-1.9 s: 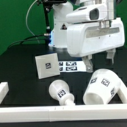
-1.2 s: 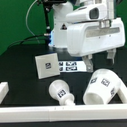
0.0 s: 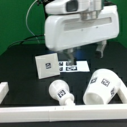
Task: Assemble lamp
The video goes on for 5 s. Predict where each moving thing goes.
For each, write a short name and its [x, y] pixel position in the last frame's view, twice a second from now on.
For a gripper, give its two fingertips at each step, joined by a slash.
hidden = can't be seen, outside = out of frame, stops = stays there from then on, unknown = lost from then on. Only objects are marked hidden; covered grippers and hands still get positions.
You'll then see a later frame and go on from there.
white lamp bulb: [62, 93] [62, 93] [62, 93] [62, 93] [62, 93] [61, 93] [61, 93] [60, 93] [57, 84] [57, 74] [59, 68]
gripper: [75, 64]/[96, 58] [55, 70]/[79, 62] [55, 71]/[79, 63] [50, 77]/[68, 70] [48, 82]/[66, 75] [46, 92]/[64, 84] [47, 97]/[65, 88] [49, 96]/[63, 89] [48, 88]/[62, 82] [43, 75]/[54, 69] [52, 65]/[56, 61]

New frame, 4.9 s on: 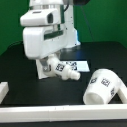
white lamp bulb: [59, 69] [61, 63] [74, 56] [71, 58] [75, 59] [78, 60] [83, 63] [86, 70] [88, 73] stops
gripper: [49, 69]/[56, 64] [55, 62]/[51, 59] [78, 57]/[64, 56] [77, 59]/[60, 58] [83, 59]/[66, 58] [85, 61]/[68, 60] [93, 65]/[76, 65] [95, 71]/[78, 72] [95, 74]/[79, 75] [97, 74]/[77, 75] [96, 74]/[76, 74]

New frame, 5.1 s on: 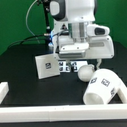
gripper: [95, 71]/[74, 72] [89, 53]/[67, 52] [88, 55]/[66, 54] [86, 54]/[67, 53] [77, 52]/[77, 50] [76, 52]/[83, 50] [70, 53]/[91, 50] [75, 53]/[100, 50] [74, 57]/[100, 54] [77, 66]/[100, 64] [76, 71]/[100, 72]

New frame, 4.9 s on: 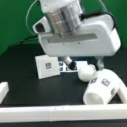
white lamp shade: [102, 87] [102, 87] [102, 87] [102, 87] [102, 87] [102, 87] [101, 87] [100, 87] [100, 87] [100, 86] [98, 86]
gripper: [74, 68]/[97, 68] [80, 74]/[104, 75] [68, 79]/[91, 80] [67, 82]/[90, 83] [68, 84]/[90, 88] [69, 90]/[91, 94] [70, 97]/[92, 100] [71, 96]/[92, 100] [72, 95]/[92, 99] [73, 94]/[91, 99] [78, 95]/[86, 97]

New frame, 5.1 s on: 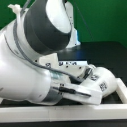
white lamp shade: [98, 85] [101, 79] [104, 67] [108, 51] [111, 46] [109, 43] [109, 42] [109, 47] [114, 49] [120, 57] [120, 60]
gripper: [79, 96]/[85, 97] [83, 82]/[84, 82] [86, 73]/[87, 73] [90, 54]/[92, 53] [93, 46]/[95, 46] [93, 38]/[94, 37] [93, 39]/[95, 39] [99, 42]/[100, 42] [106, 45]/[107, 45] [113, 52]/[114, 52] [110, 57]/[111, 57]

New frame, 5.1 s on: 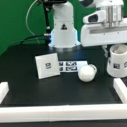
white lamp shade: [120, 61] [119, 61] [124, 60] [126, 60] [124, 62] [123, 63] [120, 64] stops
gripper: [110, 57]/[112, 56] [110, 57]/[112, 57] [117, 55]/[118, 55] [116, 57]/[117, 56] [114, 58]/[115, 57] [114, 57]/[115, 57] [110, 58]/[118, 57] [105, 59]/[123, 56] [102, 45]/[120, 42] [102, 43]/[122, 40] [78, 46]/[97, 43]

